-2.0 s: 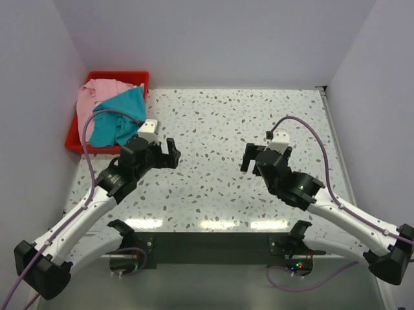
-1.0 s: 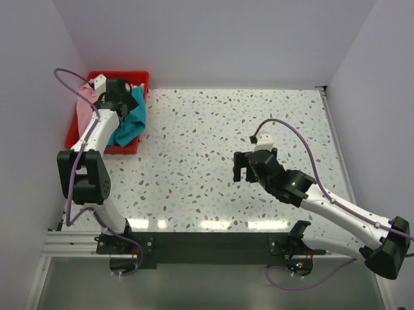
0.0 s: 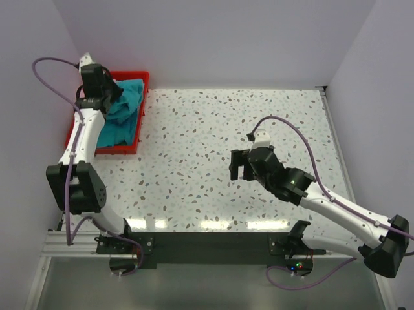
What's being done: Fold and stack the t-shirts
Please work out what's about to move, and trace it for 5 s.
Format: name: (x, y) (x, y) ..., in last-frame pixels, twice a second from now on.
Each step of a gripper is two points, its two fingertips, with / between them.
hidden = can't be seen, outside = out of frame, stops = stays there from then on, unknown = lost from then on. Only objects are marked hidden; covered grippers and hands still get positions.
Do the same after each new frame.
teal t-shirt: (118, 112) (172, 102) (204, 131) (205, 134) (205, 134) (205, 134) (202, 135) (203, 123) (209, 130) (215, 138) (215, 138)
robot's left gripper: (119, 88)/(119, 88) (168, 61)/(168, 61) (192, 77)/(207, 74) (172, 132)/(183, 129) (184, 157)/(196, 155) (192, 150)/(192, 150) (162, 117)/(162, 117) (125, 71)/(125, 71) (164, 72)/(173, 68) (168, 141)/(178, 138) (178, 175)/(192, 172)
robot's right gripper: (230, 167)/(252, 163) (232, 150)/(256, 146) (231, 146)/(255, 143) (224, 160)/(242, 157) (229, 156)/(242, 156) (237, 155)/(237, 155) (254, 114)/(254, 114) (301, 96)/(301, 96) (279, 128)/(281, 129) (269, 146)/(279, 153) (262, 148)/(275, 152)

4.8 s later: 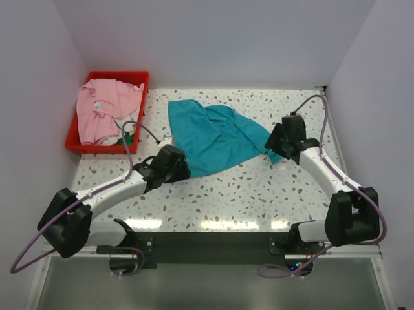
teal t-shirt: (215, 138) (215, 138) (215, 138) (215, 138) (214, 137) (211, 133) (215, 141) (215, 146) stops
robot's left gripper: (177, 175)/(189, 172) (184, 167)/(195, 165) (182, 159)/(182, 159) (175, 164)/(188, 161) (185, 172)/(191, 171) (166, 158)/(166, 158) (160, 150)/(161, 149) (156, 175)/(163, 172) (161, 190)/(171, 185) (164, 184)/(171, 180) (165, 182)/(165, 182)
robot's right gripper: (267, 145)/(278, 151) (263, 150)/(276, 153) (267, 151)/(270, 152) (271, 144)/(271, 144) (273, 134)/(273, 134) (283, 131)/(283, 131) (287, 136)/(287, 136) (276, 155)/(287, 159) (274, 161)/(285, 166) (274, 162)/(285, 167) (278, 164)/(290, 170)

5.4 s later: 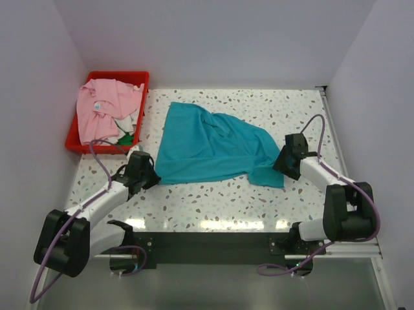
teal t-shirt: (213, 147) (213, 147) (213, 147) (218, 137) (218, 135) (217, 127) (220, 95) (220, 88) (223, 138) (221, 143) (221, 139)
robot's left gripper: (159, 179)/(159, 179) (159, 179)/(159, 179) (159, 177)/(159, 177) (155, 143)/(155, 143) (103, 89)/(103, 89) (145, 74)/(145, 74) (145, 21)/(145, 21) (151, 93)/(151, 93) (156, 176)/(156, 176) (151, 169)/(151, 169) (154, 156)/(154, 156)
robot's right gripper: (277, 169)/(289, 175) (276, 175)/(286, 182) (276, 180)/(276, 180) (283, 138)/(283, 138) (337, 101)/(337, 101) (294, 73)/(294, 73) (295, 22)/(295, 22) (284, 112)/(284, 112) (277, 185)/(277, 185) (280, 177)/(280, 177) (274, 154)/(274, 154)

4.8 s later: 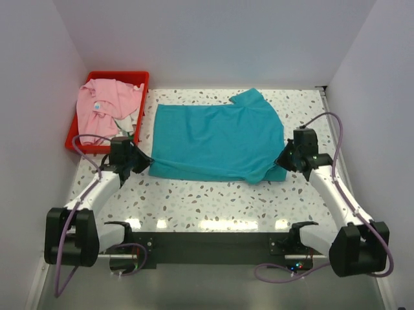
robot's left gripper: (153, 161)/(153, 161) (155, 152)/(155, 152) (155, 147)/(155, 147) (154, 145)/(154, 145) (155, 141)/(156, 140) (151, 140)/(158, 134) (160, 148)/(166, 144) stops
robot's right gripper: (276, 161)/(276, 161) (271, 144)/(271, 144) (269, 136)/(269, 136) (269, 133)/(269, 133) (267, 130)/(268, 131) (260, 134)/(268, 138) (250, 142)/(257, 144) (251, 144)/(257, 147) (253, 144)/(253, 144) (252, 142)/(256, 144) (252, 147)/(256, 148)

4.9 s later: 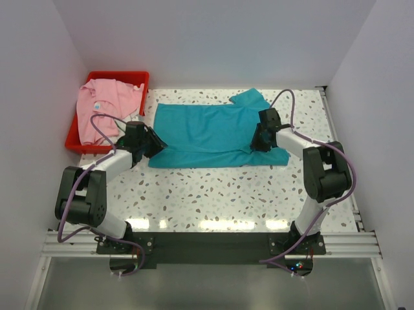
teal t-shirt: (221, 134) (221, 134) (221, 134) (221, 134) (221, 134) (221, 134) (221, 134) (221, 138) (220, 153) (220, 160) (220, 160)
robot's left gripper: (161, 149)/(166, 145) (161, 149)/(166, 146) (161, 149)/(166, 146) (159, 152)/(167, 146) (146, 161)/(155, 154) (149, 167)/(157, 160) (152, 164)/(157, 159) (152, 165)/(152, 165) (148, 183)/(148, 182) (141, 170)/(151, 161) (149, 120)/(157, 116)
robot's right gripper: (252, 147)/(256, 149) (252, 146)/(252, 146) (247, 136)/(247, 136) (237, 124)/(249, 128) (270, 139)/(283, 146) (277, 159)/(289, 167) (278, 162)/(284, 167) (285, 164)/(285, 164) (292, 179)/(292, 179) (287, 163)/(299, 172) (271, 106)/(282, 111)

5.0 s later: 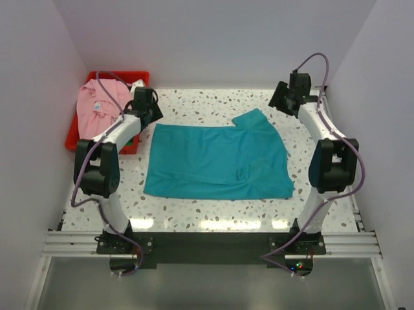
teal t-shirt: (220, 160) (220, 160) (220, 160) (220, 160) (219, 160) (219, 159) (217, 158) (216, 162) (216, 169) stops
robot's left gripper: (149, 118)/(158, 115) (156, 124)/(164, 122) (157, 125)/(162, 124) (159, 124)/(161, 124) (160, 123)/(161, 123) (159, 121)/(160, 121) (157, 119)/(157, 119) (152, 128)/(152, 128) (149, 147)/(150, 147) (144, 156)/(153, 151) (167, 143)/(175, 140)
robot's right gripper: (270, 105)/(281, 109) (264, 109)/(274, 111) (261, 108)/(271, 111) (257, 113)/(266, 115) (261, 115)/(262, 115) (264, 112)/(264, 112) (268, 114)/(268, 114) (274, 126)/(274, 126) (276, 148)/(276, 148) (271, 156)/(281, 160) (261, 144)/(270, 146)

